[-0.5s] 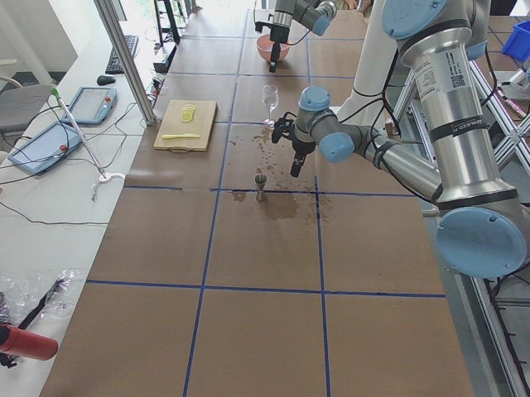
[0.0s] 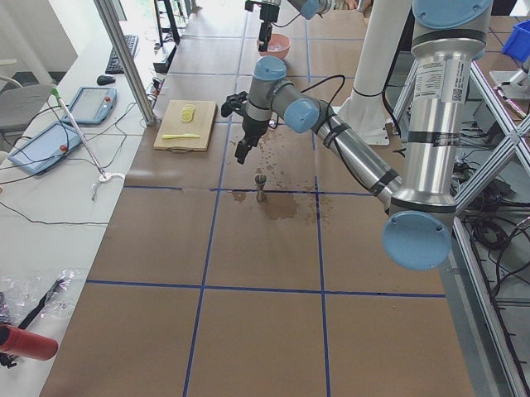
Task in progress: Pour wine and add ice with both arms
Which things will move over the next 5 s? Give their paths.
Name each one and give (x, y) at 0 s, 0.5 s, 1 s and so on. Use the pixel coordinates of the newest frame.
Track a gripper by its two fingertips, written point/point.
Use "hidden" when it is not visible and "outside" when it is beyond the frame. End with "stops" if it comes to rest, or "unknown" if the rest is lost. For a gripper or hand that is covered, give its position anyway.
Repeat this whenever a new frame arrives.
robot's left gripper: (241, 163)/(253, 148) (203, 177)/(216, 158) (191, 214)/(205, 192) (192, 260)/(206, 234) (216, 286)/(226, 257) (228, 292)/(236, 263) stops
robot's right gripper: (260, 53)/(263, 53) (246, 41)/(248, 36) (242, 26)/(241, 17) (245, 10)/(243, 3) (252, 8)/(250, 2) (256, 6)/(255, 1) stops

